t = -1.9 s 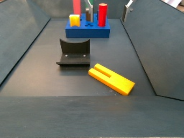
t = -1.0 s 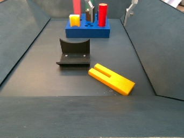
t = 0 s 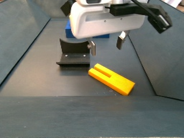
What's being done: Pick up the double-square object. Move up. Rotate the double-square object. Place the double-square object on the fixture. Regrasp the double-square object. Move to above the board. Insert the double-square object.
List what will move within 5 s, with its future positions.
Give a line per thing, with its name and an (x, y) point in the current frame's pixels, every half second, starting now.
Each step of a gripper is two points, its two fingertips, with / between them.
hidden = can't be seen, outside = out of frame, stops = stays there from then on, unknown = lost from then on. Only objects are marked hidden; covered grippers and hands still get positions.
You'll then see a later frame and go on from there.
yellow two-pronged double-square block: (112, 80) (111, 79) (111, 79) (111, 79) (110, 80) (110, 80) (111, 77) (114, 70) (120, 59) (124, 55) (125, 56)
gripper: (95, 54)/(117, 49) (99, 70)/(117, 59) (102, 89)/(115, 74) (102, 91)/(114, 76) (106, 86)/(112, 79) (108, 85)/(113, 79) (108, 84)/(113, 77) (110, 74)/(116, 68) (121, 62)/(125, 57) (120, 59)/(126, 54) (119, 58)/(128, 55)

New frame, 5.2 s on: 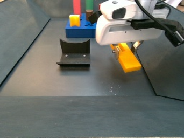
gripper: (119, 57)/(128, 56) (118, 56)/(129, 57) (119, 55)/(129, 58) (119, 54)/(128, 59) (121, 54)/(127, 60) (122, 54)/(125, 60) (124, 54)/(123, 60) (125, 54)/(121, 59) (127, 55)/(120, 59) (128, 56)/(119, 58) (128, 57)/(119, 57)

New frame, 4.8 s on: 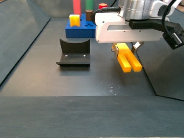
yellow two-pronged double-square block: (127, 57) (125, 63) (124, 66) (123, 67) stops
gripper: (128, 56)/(119, 57) (127, 61)/(118, 61) (131, 65)/(111, 66) (135, 55)/(112, 55) (139, 43)/(115, 44) (136, 43)/(117, 49) (132, 42)/(120, 52) (128, 41)/(124, 53) (125, 40)/(129, 54) (121, 40)/(133, 53) (118, 41)/(137, 52)

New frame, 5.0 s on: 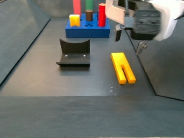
yellow two-pronged double-square block: (122, 67) (122, 67) (122, 67) (122, 67) (122, 67) (123, 67) (124, 64) (126, 55) (130, 43) (127, 31) (119, 19)
gripper: (118, 41)/(137, 52) (115, 43)/(139, 50) (114, 45)/(139, 48) (115, 47)/(139, 48) (113, 57)/(135, 57) (112, 65)/(132, 66) (117, 64)/(126, 65) (119, 56)/(129, 56) (121, 45)/(132, 45) (125, 29)/(137, 30) (117, 14)/(129, 14)

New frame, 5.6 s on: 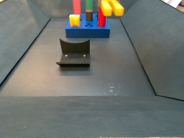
yellow two-pronged double-square block: (110, 4) (99, 2) (88, 12) (77, 15) (74, 24) (75, 43) stops
gripper: (102, 5)/(113, 5) (92, 3)/(103, 3) (82, 12)/(93, 12) (71, 13)/(82, 13) (69, 18)/(80, 18) (70, 38)/(79, 38) (70, 43)/(79, 43) (64, 42)/(84, 42) (60, 27)/(83, 27) (58, 10)/(82, 9) outside

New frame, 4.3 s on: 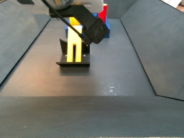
gripper: (59, 17)/(83, 17) outside outside outside outside outside outside outside outside stops

